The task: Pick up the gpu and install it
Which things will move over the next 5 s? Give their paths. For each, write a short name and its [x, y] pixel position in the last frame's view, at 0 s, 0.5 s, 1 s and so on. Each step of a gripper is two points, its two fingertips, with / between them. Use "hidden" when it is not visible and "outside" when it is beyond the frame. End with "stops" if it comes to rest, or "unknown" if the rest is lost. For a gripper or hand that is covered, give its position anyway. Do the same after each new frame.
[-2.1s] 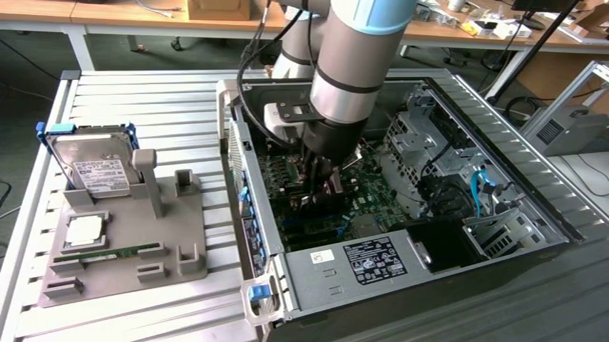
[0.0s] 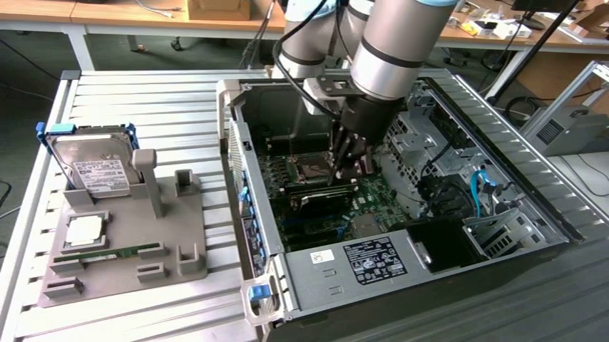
gripper: [353, 166]/[354, 166] [360, 165]/[360, 165] [359, 165]/[359, 165] [341, 172]/[342, 172] [330, 175]/[331, 176] [318, 178]/[319, 179] [316, 179]/[316, 180] [316, 180]/[316, 181] [316, 181]/[316, 181] [316, 183]/[316, 183] [317, 186]/[317, 186]

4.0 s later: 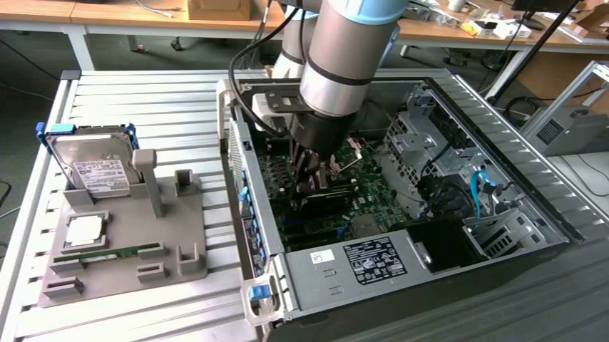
gripper: [316, 181]/[316, 181] [316, 183]/[316, 183] [317, 186]/[317, 186] [317, 188]/[317, 188] [318, 186]/[318, 187] [321, 178]/[321, 178] [333, 176]/[333, 176] [345, 174]/[345, 174] [362, 171]/[362, 171] [374, 169]/[374, 169] [380, 164]/[380, 165]

